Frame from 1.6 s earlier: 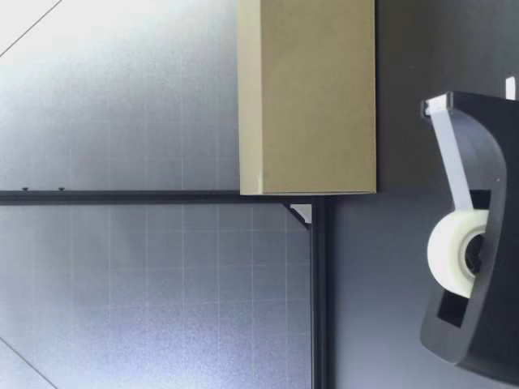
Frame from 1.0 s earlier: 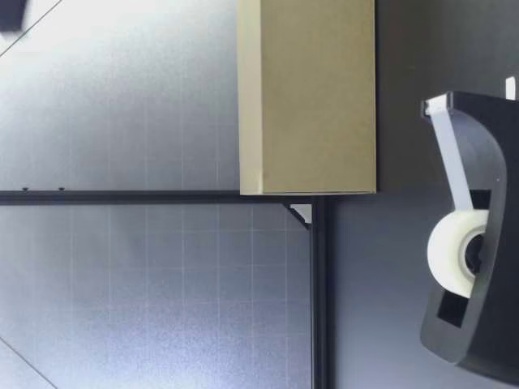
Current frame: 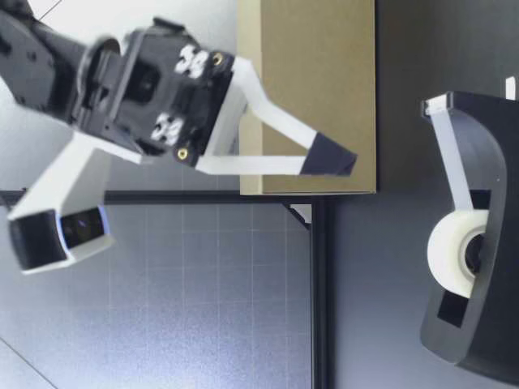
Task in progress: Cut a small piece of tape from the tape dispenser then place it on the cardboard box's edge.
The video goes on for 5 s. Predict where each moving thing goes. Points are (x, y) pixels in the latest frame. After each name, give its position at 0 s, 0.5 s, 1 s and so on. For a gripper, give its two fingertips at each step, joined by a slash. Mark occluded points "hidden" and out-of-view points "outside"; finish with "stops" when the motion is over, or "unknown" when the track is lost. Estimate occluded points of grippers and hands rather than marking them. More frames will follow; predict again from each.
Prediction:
piece of translucent tape: (447, 140) (447, 140) (447, 140) (447, 140) (443, 142) (437, 146) (419, 126) (418, 75) (425, 56) (403, 65) (358, 90)
left gripper: (354, 165)/(349, 165) (382, 161)/(387, 162) (411, 157)/(425, 159) (435, 150)/(448, 148) (445, 149)/(452, 146) (447, 153)/(445, 152) (427, 133)/(426, 134) (426, 83)/(424, 83) (435, 62)/(434, 63) (412, 71)/(410, 72) (362, 96)/(358, 96)

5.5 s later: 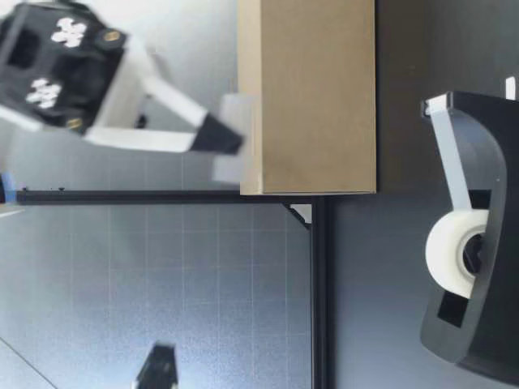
piece of translucent tape: (233, 139) (197, 190) (197, 201) (198, 207) (202, 207) (211, 212) (219, 218) (222, 201) (238, 183) (252, 184) (257, 186)
left gripper: (241, 146)/(238, 146) (204, 197)/(203, 197) (205, 207)/(203, 207) (206, 214)/(204, 214) (211, 212)/(211, 212) (219, 205)/(220, 206) (190, 178)/(192, 177) (139, 145)/(142, 142) (163, 149)/(166, 147) (218, 168)/(221, 166) (256, 185)/(258, 183)
right gripper: (163, 345)/(168, 348) (192, 259)/(198, 267) (195, 242)/(200, 249) (198, 230)/(201, 234) (200, 228)/(201, 230) (210, 227)/(211, 229) (218, 224)/(222, 225) (218, 208)/(223, 209) (235, 189)/(239, 190) (250, 192)/(254, 193) (258, 196)/(262, 197)

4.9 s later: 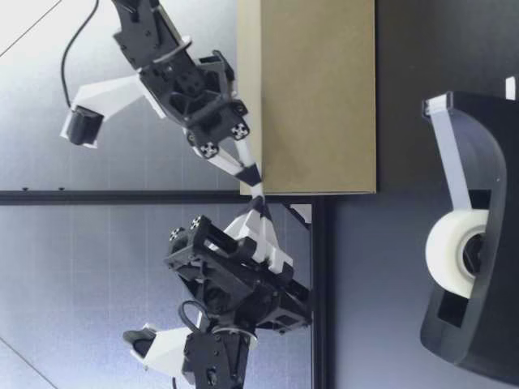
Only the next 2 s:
left gripper: (256, 184)/(258, 182) (255, 192)/(257, 189) (240, 200)/(242, 197) (178, 206)/(181, 203) (131, 210)/(134, 207)
right gripper: (258, 196)/(262, 197) (257, 197)/(263, 198) (249, 201)/(261, 205) (228, 213)/(241, 225) (212, 223)/(226, 241)

